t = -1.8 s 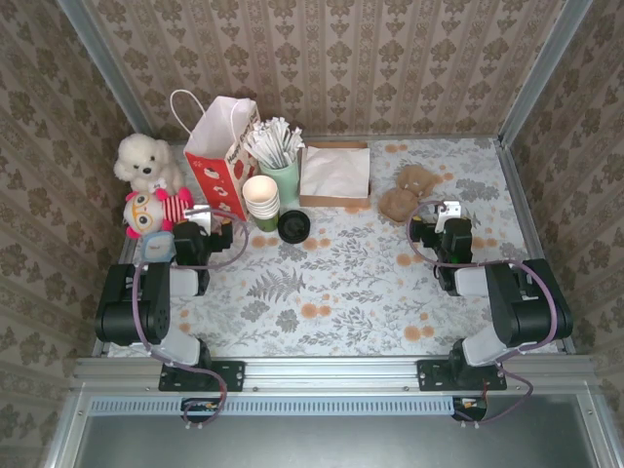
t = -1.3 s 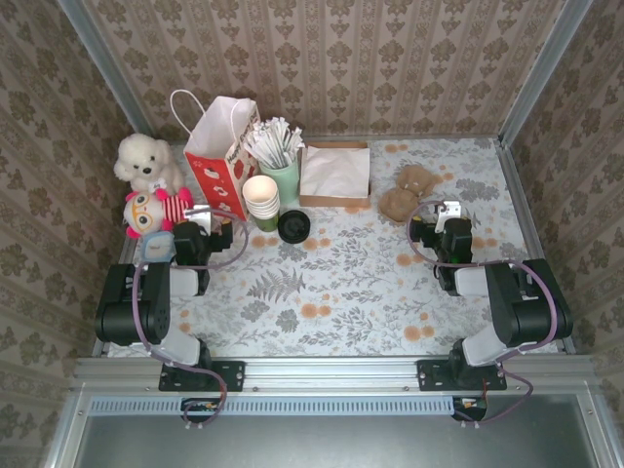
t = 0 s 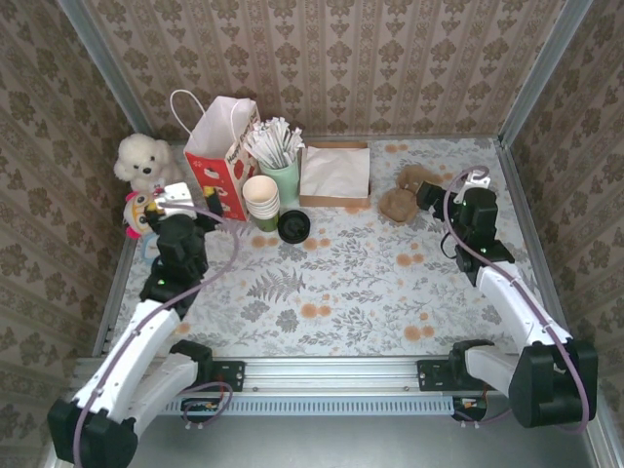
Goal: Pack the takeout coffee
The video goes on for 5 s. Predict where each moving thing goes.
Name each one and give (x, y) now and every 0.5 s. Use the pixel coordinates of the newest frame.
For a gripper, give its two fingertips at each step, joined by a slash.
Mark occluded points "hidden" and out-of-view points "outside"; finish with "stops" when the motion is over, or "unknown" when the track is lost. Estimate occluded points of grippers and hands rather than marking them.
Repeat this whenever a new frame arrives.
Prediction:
green paper cup: (262, 199) (262, 199) (262, 199) (263, 193) (264, 186) (264, 180) (259, 167) (274, 219) (293, 253) (304, 267) (307, 271)
robot's left gripper: (161, 199)/(203, 189) (214, 208)/(244, 193) (242, 203)/(254, 196) (250, 199)/(251, 199) (246, 191)/(246, 191) (246, 179)/(246, 179) (234, 167)/(235, 167) (248, 214)/(248, 214) (281, 250)/(281, 250) (288, 259)/(289, 259) (286, 255)/(304, 261)
robot's right gripper: (427, 184)/(460, 194) (389, 162)/(416, 180) (353, 163)/(382, 176) (353, 166)/(383, 178) (353, 166)/(383, 178) (349, 167)/(380, 177) (345, 168)/(376, 174) (334, 183)/(361, 183) (312, 218)/(332, 211) (304, 225)/(318, 216) (305, 223)/(314, 217)

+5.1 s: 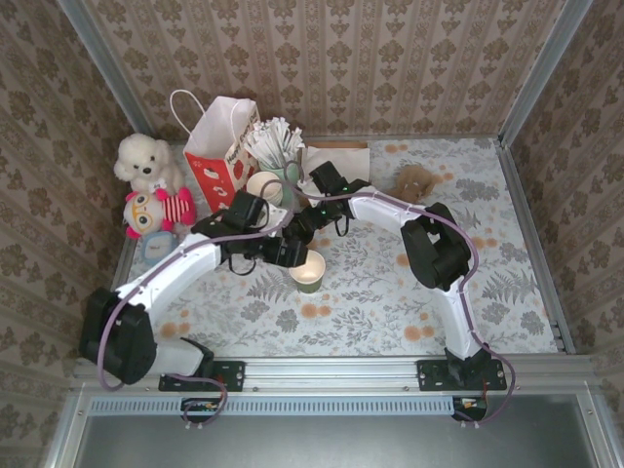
black cup lid: (298, 229) (300, 227) (302, 217) (301, 211) (302, 206) (305, 199) (305, 198) (311, 199) (315, 203) (316, 206) (321, 207)
robot's left gripper: (280, 251)/(304, 257) (251, 241)/(280, 233) (235, 246)/(264, 231) (251, 224)/(278, 213) (277, 219)/(299, 214) (282, 212)/(297, 207) (297, 204)/(304, 202) (298, 200)/(300, 201) (304, 201)/(307, 202) (302, 203)/(309, 206) (259, 197)/(282, 212)
robot's right gripper: (305, 223)/(314, 217) (310, 220)/(313, 218) (314, 210)/(316, 209) (312, 208)/(313, 208) (318, 195)/(319, 194) (323, 192)/(324, 192) (324, 193)/(325, 193) (320, 191)/(337, 182) (319, 201)/(332, 190) (320, 202)/(323, 198) (328, 200)/(330, 194)

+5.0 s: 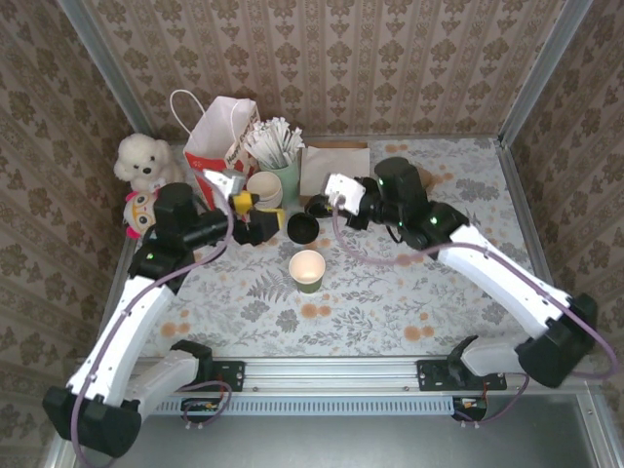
black cup lid: (321, 207) (302, 220) (300, 231) (298, 241) (296, 252) (298, 249) (297, 242) (283, 222) (299, 244) (303, 256) (305, 257)
robot's left gripper: (260, 198)/(283, 212) (251, 182)/(276, 197) (278, 203)/(290, 224) (282, 211)/(288, 232) (288, 220)/(291, 234) (291, 228)/(292, 233) (292, 225)/(292, 225) (265, 212)/(265, 212) (286, 242)/(286, 242) (291, 254)/(291, 254) (289, 253)/(289, 253)
robot's right gripper: (328, 200)/(330, 194) (302, 219)/(300, 217) (294, 237)/(293, 237) (298, 240)/(297, 240) (295, 246)/(294, 245) (295, 245)/(293, 244) (303, 241)/(290, 233) (327, 224)/(356, 184) (352, 222)/(381, 231) (337, 250)/(361, 260) (333, 253)/(356, 261)

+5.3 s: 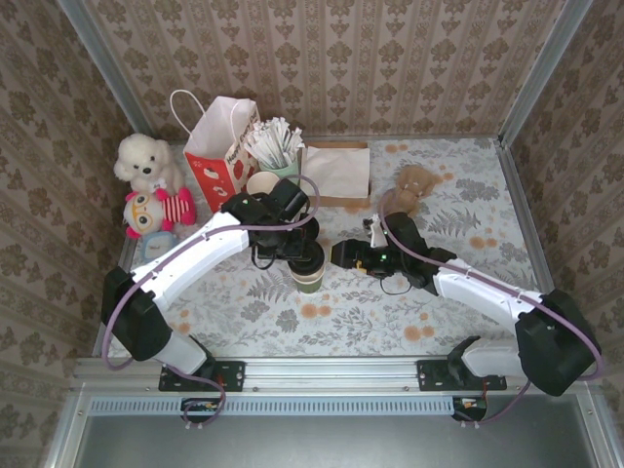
robot's left gripper: (292, 254)/(292, 254) (295, 256)/(295, 256) (295, 260)/(295, 260) (293, 262)/(293, 262) (295, 264)/(295, 264) stops
robot's right gripper: (330, 257)/(352, 264) (326, 261)/(345, 267) (323, 263)/(341, 268) (321, 264)/(339, 269) (323, 266)/(341, 271) (325, 267)/(344, 273) stops

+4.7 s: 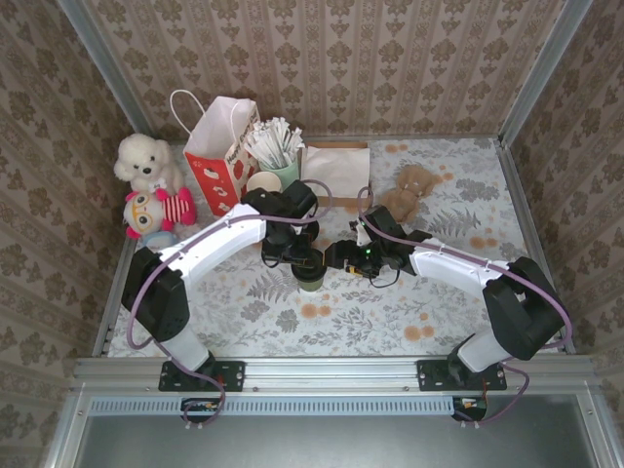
green paper cup: (309, 271) (312, 271) (316, 270) (317, 270) (318, 269) stops
black cup lid: (309, 264) (311, 264) (315, 264) (316, 264) (317, 263) stops
robot's left gripper: (297, 264)/(297, 264) (300, 263)/(300, 263) (303, 260)/(303, 260) (305, 259)/(305, 259) (305, 261)/(305, 261) (307, 261)/(307, 261) stops
robot's right gripper: (327, 263)/(347, 270) (328, 264)/(349, 271) (332, 250)/(352, 258) (327, 246)/(341, 255) (328, 251)/(342, 259) (329, 250)/(343, 258) (333, 254)/(354, 261) (336, 263)/(358, 269) (333, 263)/(354, 269) (333, 263)/(354, 267) (327, 280)/(349, 271)

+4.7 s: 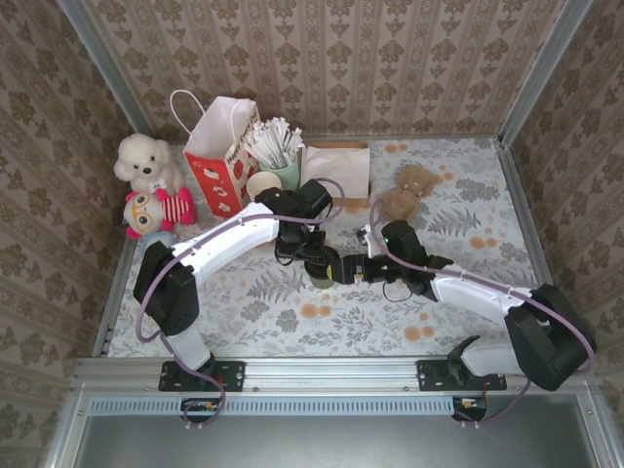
green paper cup: (322, 268) (322, 268) (322, 268) (322, 269) (322, 270) (322, 269) (323, 266) (324, 263) (328, 263) (333, 262) (333, 262)
black cup lid: (322, 262) (322, 262) (322, 262) (321, 264) (321, 265) (321, 264) (322, 261) (323, 258) (328, 257) (332, 256) (333, 255)
robot's left gripper: (310, 259)/(310, 259) (310, 259)/(310, 259) (310, 259)/(310, 259) (311, 258)/(311, 258) (311, 257)/(311, 257) (312, 257)/(312, 257) (312, 258)/(312, 258) (311, 252)/(311, 252) (316, 249)/(317, 250) (316, 248)/(323, 250) (310, 239)/(322, 241)
robot's right gripper: (328, 272)/(349, 270) (326, 274)/(348, 265) (325, 277)/(349, 265) (336, 293)/(361, 280) (337, 243)/(358, 245) (334, 254)/(353, 261) (333, 254)/(350, 261) (333, 245)/(357, 253) (338, 244)/(363, 253) stops

